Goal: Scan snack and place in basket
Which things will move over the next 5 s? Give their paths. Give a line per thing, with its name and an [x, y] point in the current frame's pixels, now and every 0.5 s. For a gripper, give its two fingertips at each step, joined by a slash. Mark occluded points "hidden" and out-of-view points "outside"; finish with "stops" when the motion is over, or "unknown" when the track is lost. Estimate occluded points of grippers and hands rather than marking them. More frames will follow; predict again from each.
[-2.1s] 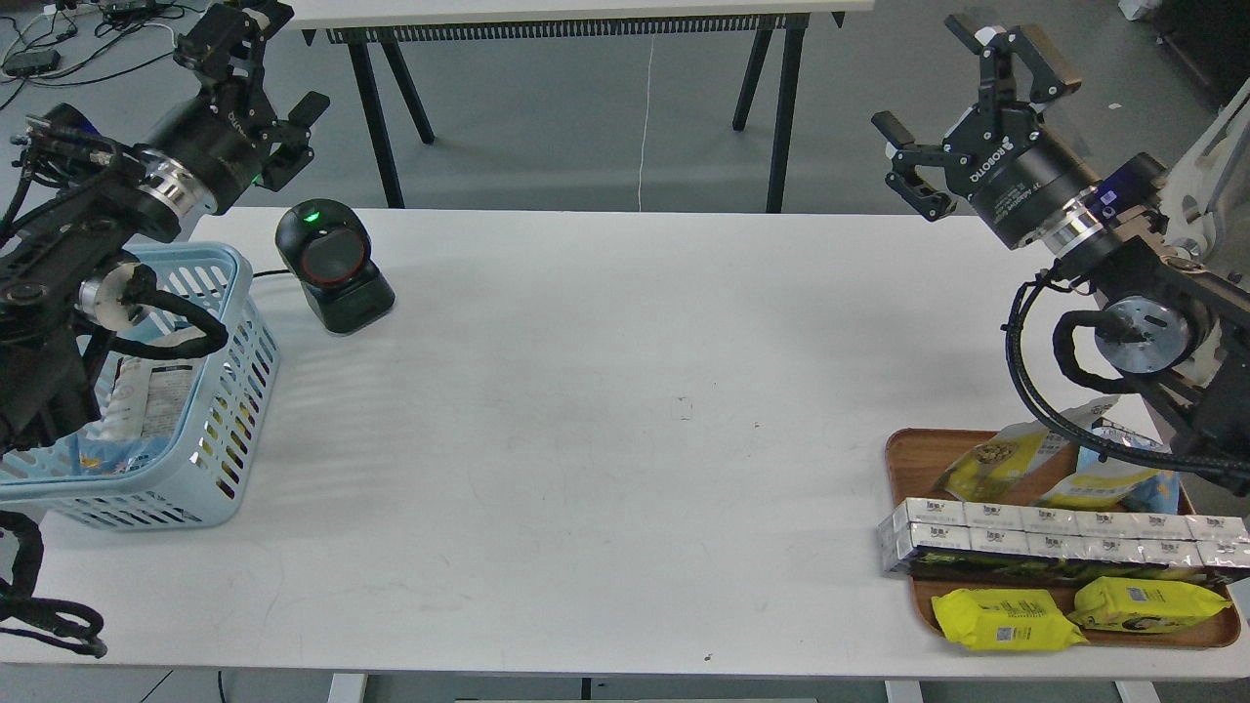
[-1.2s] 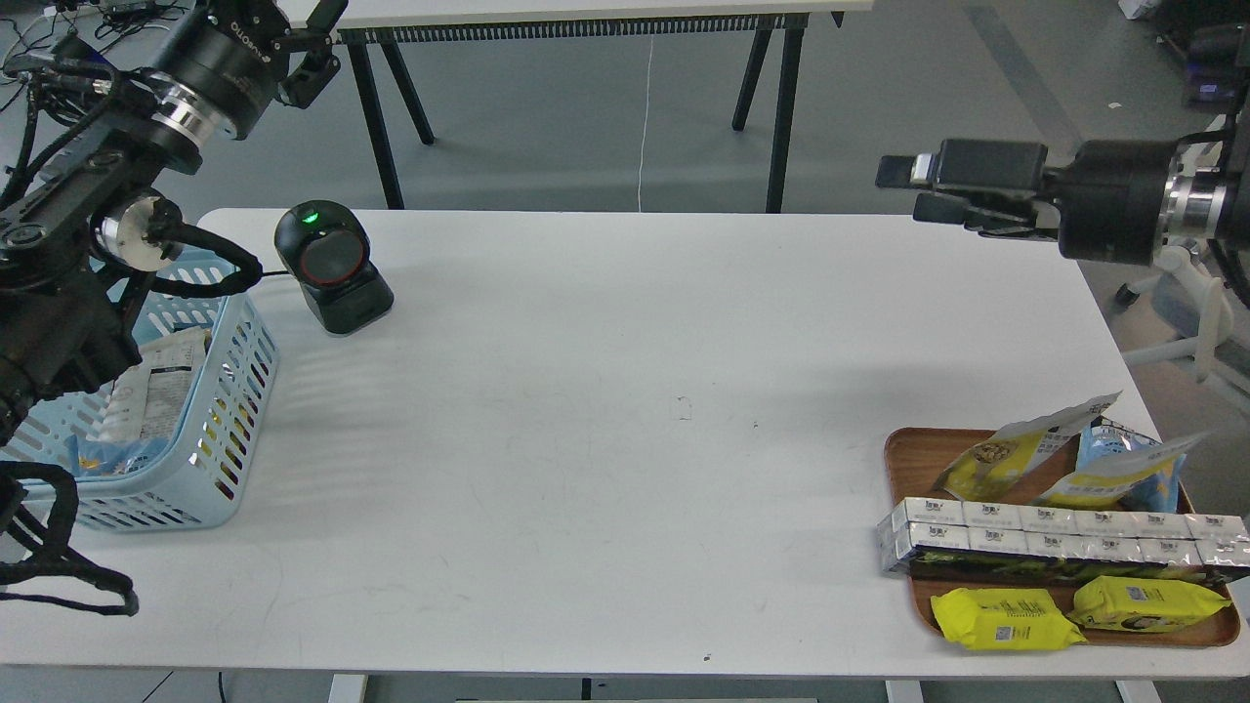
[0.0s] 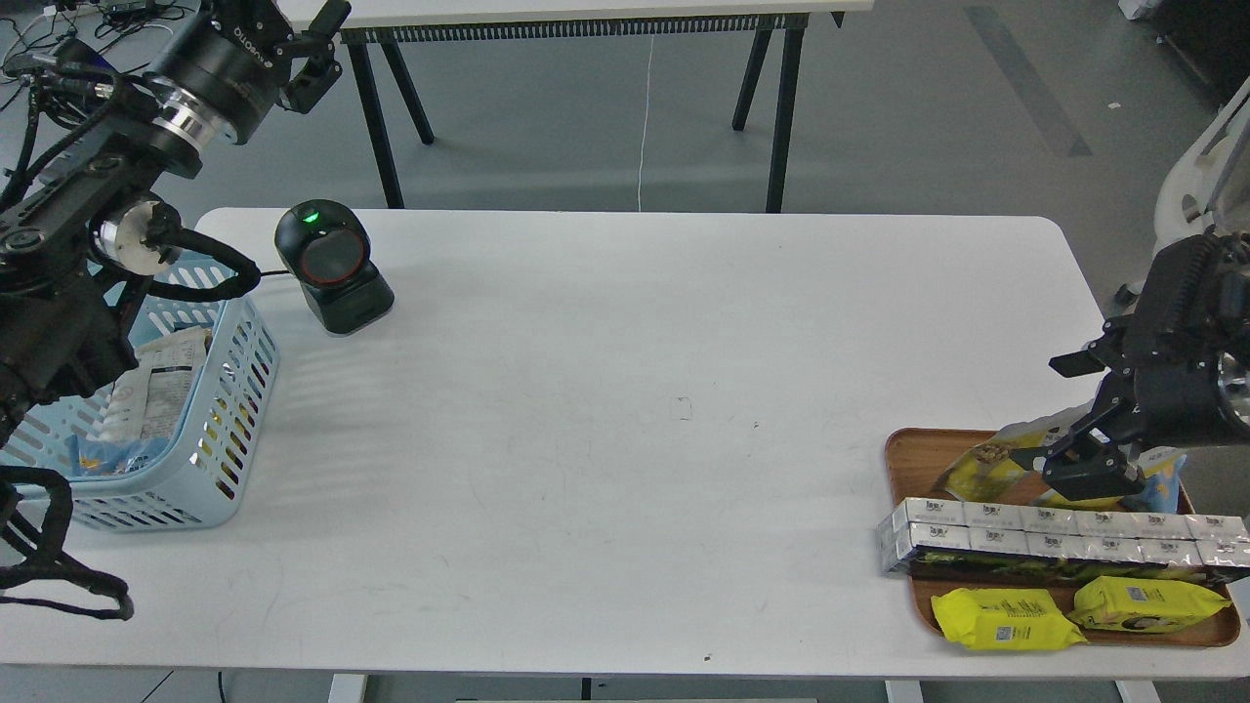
yellow and white snack pouch: [1016, 455] [1016, 457] [1012, 461] [993, 431] [890, 361] [691, 346] [600, 399] [581, 432] stops
robot's left gripper: outside/[344, 13] outside/[341, 15] outside/[336, 17] outside/[342, 20] outside/[338, 14] outside/[340, 12] outside/[320, 10] outside/[320, 5] outside outside outside
robot's right gripper: [1017, 452]/[1053, 367] [999, 446]/[1033, 370] [1000, 427]/[1007, 414] [997, 419]/[997, 419] [906, 333]/[906, 333] [666, 331]/[666, 331] [575, 391]/[576, 388] [577, 447]/[587, 358] [530, 226]/[585, 177] outside outside

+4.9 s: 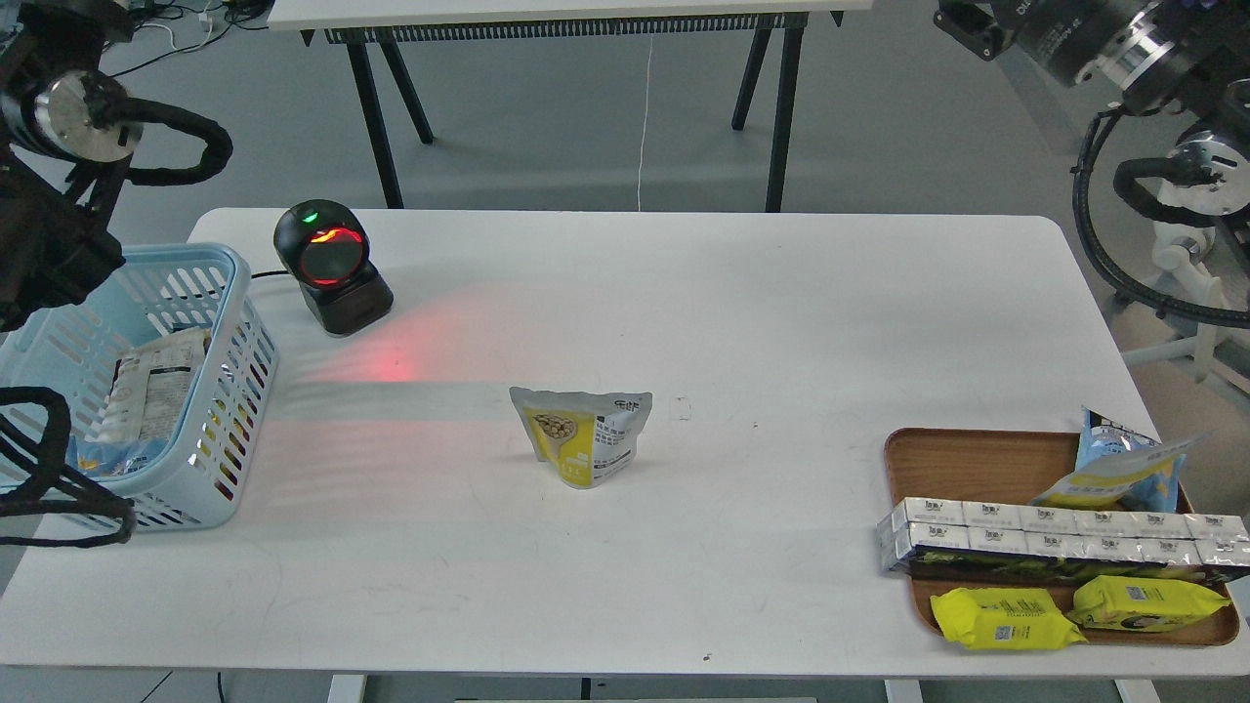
yellow and white snack pouch: [582, 432] [582, 432] [582, 432] [582, 432] [584, 432] [584, 420] [492, 255] [395, 220] [323, 200] [143, 153] [97, 272]
robot's left gripper: outside outside [650, 357]/[600, 289] [584, 429]/[547, 361] [565, 421]/[563, 417] [578, 409]/[578, 409] [489, 243]/[489, 243] [369, 206]/[369, 206] [318, 221]/[318, 221] [100, 128]/[100, 128] [53, 280]/[53, 280]
robot's right gripper: outside outside/[1029, 2] outside/[1028, 65] [1120, 4]/[1026, 84] [1127, 16]/[1034, 94] [1122, 16]/[1029, 95] [1134, 9]/[1038, 89] stops

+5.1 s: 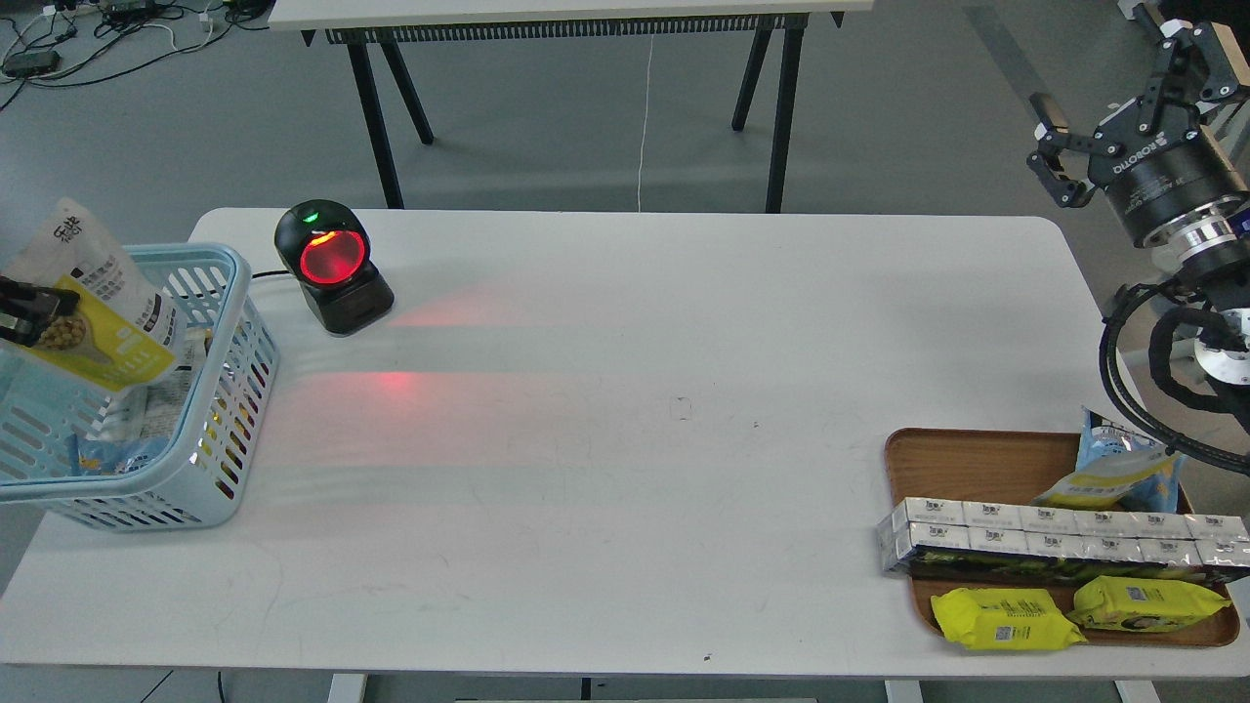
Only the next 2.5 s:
yellow and white snack pouch: [96, 305] [137, 340] [170, 353] stops
robot's left gripper: [62, 300]/[62, 300] [134, 317]/[76, 290] [323, 105]/[263, 108] outside outside/[386, 59] outside/[398, 74]
robot's right gripper: [1140, 10]/[1046, 90] [1142, 8]/[1047, 88] outside/[1034, 75] outside/[974, 44] [950, 11]/[878, 100] [910, 40]/[846, 128]

